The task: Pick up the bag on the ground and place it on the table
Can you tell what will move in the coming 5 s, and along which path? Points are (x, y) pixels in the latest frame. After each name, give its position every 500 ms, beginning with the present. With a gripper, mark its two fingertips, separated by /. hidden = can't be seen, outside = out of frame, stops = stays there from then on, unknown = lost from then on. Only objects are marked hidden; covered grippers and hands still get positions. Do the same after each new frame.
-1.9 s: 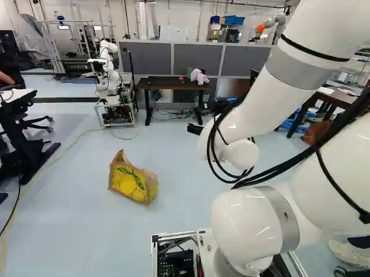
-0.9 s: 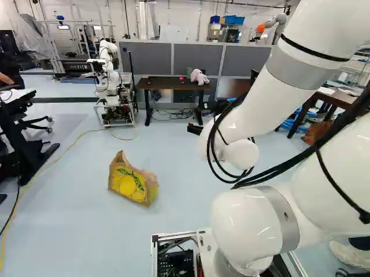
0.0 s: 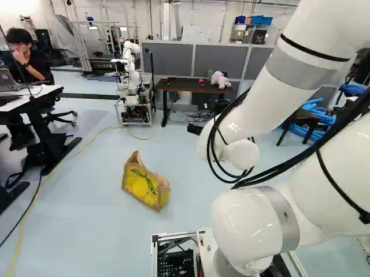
brown tote bag with yellow lemon print: (145, 184) (155, 186) (166, 190) (174, 195) (177, 200) stops
robot's right gripper: (191, 124)/(216, 123) (191, 124)/(216, 123) (191, 124)/(216, 123) (191, 124)/(216, 123) (191, 124)/(216, 123) (191, 123)/(215, 122) (186, 123)/(210, 120) (181, 128)/(203, 124) (178, 135)/(198, 131) (173, 143)/(193, 139) (173, 154)/(192, 148)

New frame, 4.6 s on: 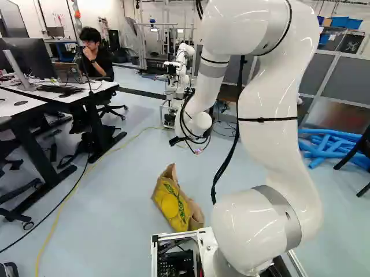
robot's right gripper: (173, 145)/(192, 140) (174, 156)/(192, 150) (175, 163)/(191, 152) (175, 167)/(190, 156) (174, 173)/(188, 161) (174, 180)/(188, 168) (175, 185)/(189, 173) (174, 188)/(188, 177) (173, 191)/(187, 181) (172, 195)/(186, 184) (170, 198)/(185, 187)

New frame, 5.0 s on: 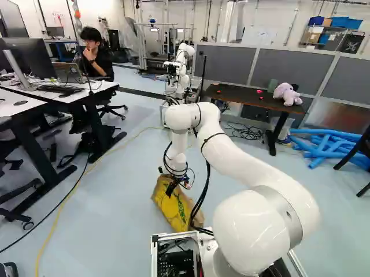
brown tote bag with yellow lemon print: (177, 202) (177, 203) (178, 203) (178, 203) (179, 201) (179, 199) (180, 198) (181, 197) (184, 196) (187, 194) (191, 193)
robot's right gripper: (170, 198)/(185, 187) (170, 200)/(184, 189) (175, 197)/(179, 194) (177, 196)/(177, 195) (177, 193)/(177, 193) (177, 190)/(178, 190) (178, 188)/(178, 188) (179, 188)/(180, 188) (182, 187)/(182, 187) (187, 186)/(187, 186) (192, 184)/(192, 184)

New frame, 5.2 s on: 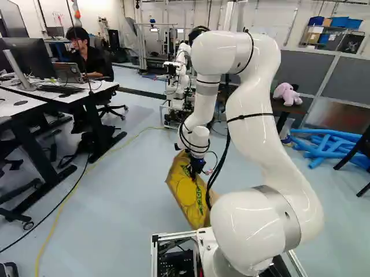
brown tote bag with yellow lemon print: (193, 191) (195, 187) (197, 182) (199, 178) (200, 175) (202, 171) (203, 168) (204, 164) (206, 158) (208, 153) (210, 148)
robot's right gripper: (193, 182)/(194, 182) (195, 175)/(195, 174) (197, 170)/(197, 170) (198, 166)/(199, 166) (199, 162)/(200, 162) (199, 159)/(200, 158) (200, 155)/(201, 155) (201, 150)/(202, 150) (202, 145)/(203, 145) (203, 139)/(204, 139) (205, 134)/(205, 134)

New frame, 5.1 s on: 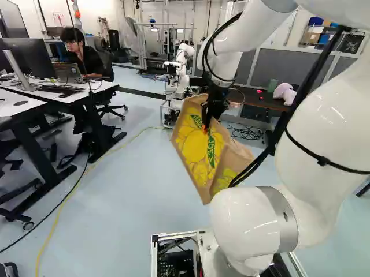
brown tote bag with yellow lemon print: (210, 148) (214, 143) (221, 136) (225, 132) (228, 128) (230, 125) stops
robot's right gripper: (205, 133)/(206, 133) (207, 127)/(208, 127) (213, 120)/(214, 119) (218, 113)/(218, 113) (219, 109)/(220, 109) stops

